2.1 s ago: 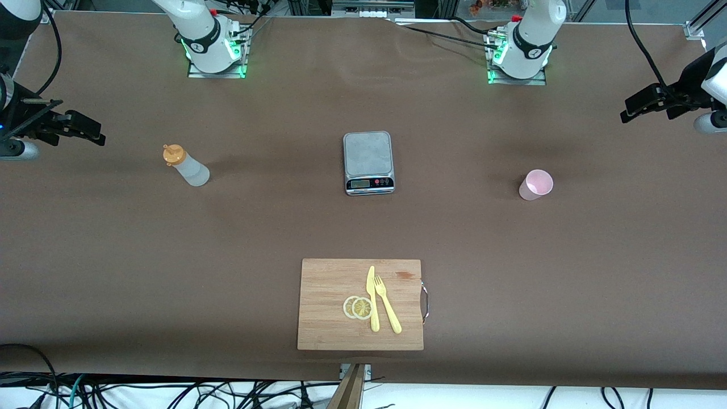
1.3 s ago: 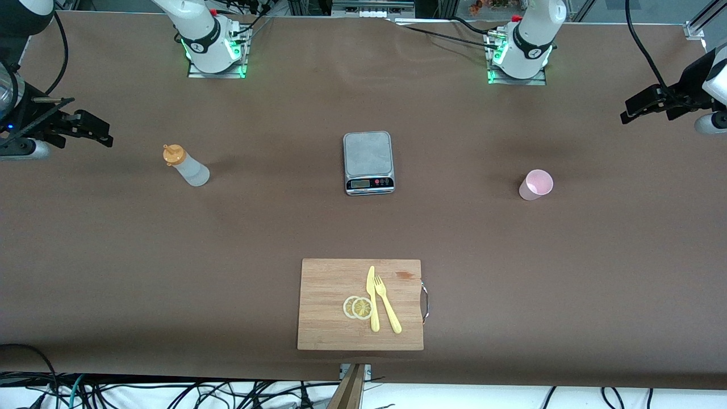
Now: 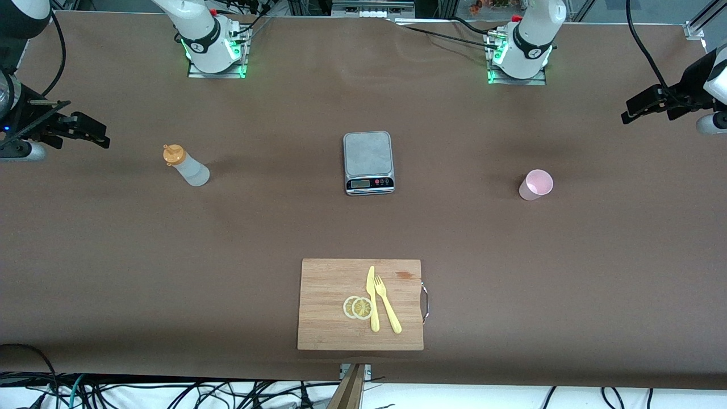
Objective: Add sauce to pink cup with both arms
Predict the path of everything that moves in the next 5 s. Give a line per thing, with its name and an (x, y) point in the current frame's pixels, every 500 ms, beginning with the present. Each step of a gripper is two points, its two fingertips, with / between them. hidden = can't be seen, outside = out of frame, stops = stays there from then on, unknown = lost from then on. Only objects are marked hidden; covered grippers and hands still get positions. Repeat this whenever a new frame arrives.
robot's left gripper: (625, 119)/(667, 115) (625, 119)/(667, 115) (624, 121)/(666, 117) (619, 132)/(659, 128) (593, 160)/(629, 156) (564, 180)/(594, 175) (546, 180)/(574, 176) (542, 180)/(569, 176) (538, 180)/(558, 176) (538, 177)/(541, 176) (540, 174)/(542, 174)

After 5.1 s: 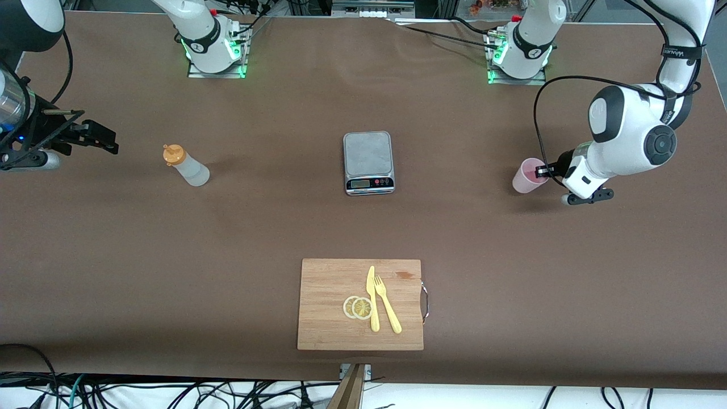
pink cup: (529, 175) (472, 175) (411, 168) (362, 162) (362, 155) (367, 149) stops
robot's left gripper: (537, 174)/(539, 174) (482, 173)/(484, 173) (398, 161)/(400, 161) (370, 159)/(372, 158) (369, 151)/(371, 150) (375, 144)/(377, 143) (369, 147)/(382, 143) (362, 150)/(390, 140) (390, 149)/(420, 136) (489, 150)/(521, 135) (607, 147)/(646, 140)
robot's right gripper: (71, 151)/(114, 150) (71, 151)/(114, 150) (71, 152)/(114, 151) (71, 152)/(114, 151) (72, 152)/(115, 151) (74, 152)/(118, 151) (84, 151)/(127, 149) (84, 144)/(126, 141) (70, 146)/(107, 131) (92, 156)/(112, 129) (105, 163)/(115, 130)

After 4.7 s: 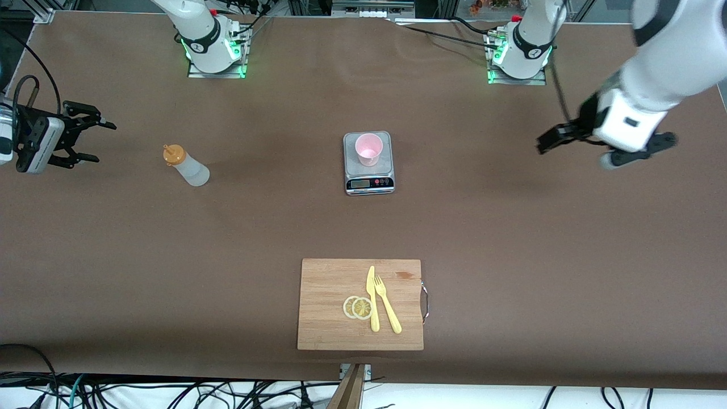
sauce bottle with orange cap: (186, 166) (186, 166) (186, 166) (186, 166) (186, 166) (186, 166) (187, 167) (193, 170) (217, 183) (240, 180) (264, 174)
robot's left gripper: (541, 149)/(576, 137) (623, 144)/(666, 139) stops
robot's right gripper: (98, 158)/(114, 128) (115, 165)/(122, 132) (156, 176)/(157, 146) (175, 173)/(175, 145) (187, 180)/(187, 152) (195, 180)/(194, 154) (200, 171)/(200, 159) (207, 170)/(206, 162) (231, 180)/(229, 172) (260, 195)/(258, 186) (272, 187)/(271, 177)

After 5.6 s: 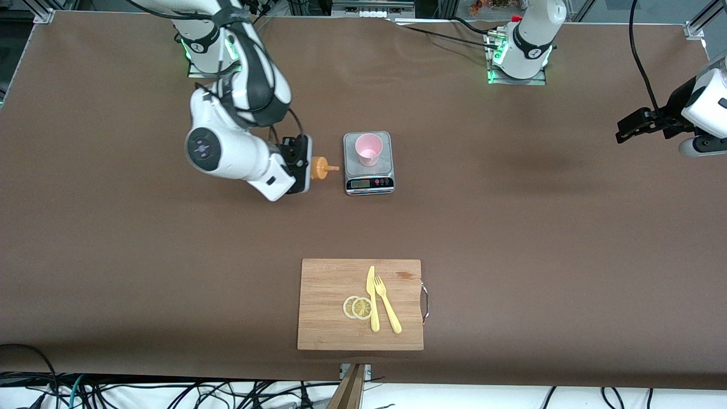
sauce bottle with orange cap: (294, 167) (311, 155) (322, 146) (323, 142) (325, 138) (325, 134) (324, 128) (326, 128) (329, 129) stops
robot's right gripper: (303, 175)/(303, 165) (317, 163)/(318, 154) (322, 155)/(322, 146) (319, 152)/(320, 144) (322, 149)/(323, 142) (317, 147)/(318, 140) (319, 141)/(319, 134) (320, 142)/(321, 135) (321, 144)/(322, 137) (321, 145)/(322, 138) (329, 146)/(331, 139)

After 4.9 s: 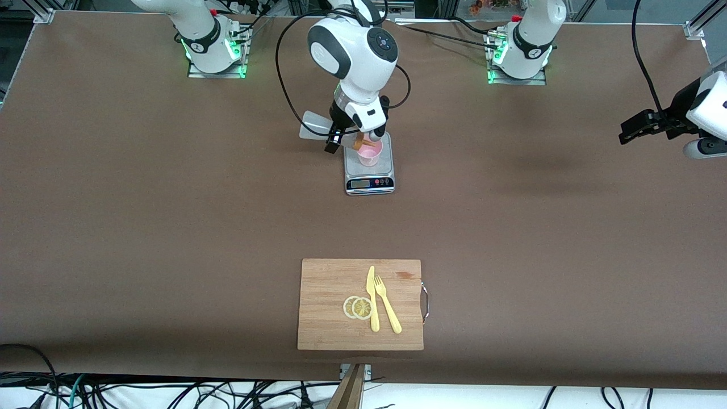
sauce bottle with orange cap: (333, 132) (328, 134) (323, 136) (304, 145) (278, 153) (253, 153) (236, 153) (221, 155) (213, 159) (209, 166) (207, 171)
robot's right gripper: (328, 146)/(330, 139) (338, 145)/(340, 137) (326, 150)/(328, 142) (313, 157)/(315, 148) (287, 165)/(288, 156) (268, 164)/(268, 155) (247, 161)/(246, 153) (235, 157)/(233, 149) (229, 158)/(226, 150) (223, 166)/(221, 158) (225, 171)/(223, 163)

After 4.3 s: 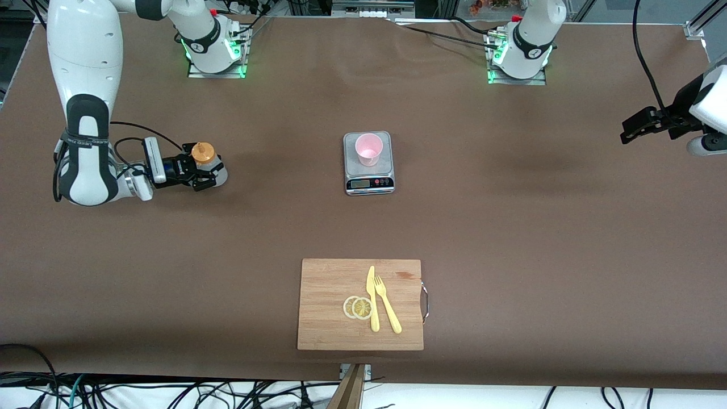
sauce bottle with orange cap: (210, 165) (208, 169) (200, 171) (186, 172) (179, 176) stops
robot's left gripper: (624, 139)/(669, 135) (628, 138)/(674, 134) (628, 137)/(673, 133) (617, 143)/(660, 139) (612, 144)/(654, 141) (620, 142)/(663, 137) stops
robot's right gripper: (226, 164)/(224, 156) (227, 169)/(225, 162) (215, 171)/(213, 163) (202, 170)/(202, 163) (192, 181)/(193, 174) (192, 187)/(194, 170) (166, 195)/(171, 167) (140, 186)/(148, 158) (112, 171)/(124, 142) (103, 160)/(118, 134) (88, 155)/(111, 136)

